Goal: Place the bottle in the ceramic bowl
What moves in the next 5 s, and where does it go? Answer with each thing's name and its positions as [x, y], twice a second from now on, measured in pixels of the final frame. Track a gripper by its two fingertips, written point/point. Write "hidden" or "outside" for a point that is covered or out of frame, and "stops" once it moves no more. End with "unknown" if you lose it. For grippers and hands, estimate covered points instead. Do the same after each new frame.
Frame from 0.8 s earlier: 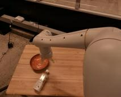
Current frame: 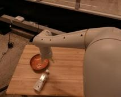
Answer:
robot's right gripper: [42, 64]/[54, 63] [42, 64]/[54, 63] [42, 64]/[54, 63] [42, 64]/[54, 63] [42, 67]/[54, 65] [40, 70]/[52, 69] [38, 75]/[50, 73] [37, 79]/[49, 76] [37, 82]/[49, 80] [37, 82]/[48, 80] [37, 82]/[48, 80]

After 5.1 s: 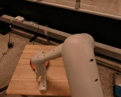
clear plastic bottle with white label: [43, 81] [44, 80] [46, 76] [45, 70] [43, 65] [37, 63] [37, 60] [37, 58] [38, 57] [39, 58] [39, 59]
robot's right gripper: [37, 82]/[48, 80] [40, 81]/[47, 80] [47, 77]/[48, 77] [48, 70]/[49, 70] [43, 65]/[44, 65] [38, 63]/[38, 63] [36, 61]/[36, 61] [37, 58]/[38, 58] [34, 58]/[41, 57] [33, 58]/[42, 56] [33, 58]/[43, 56]

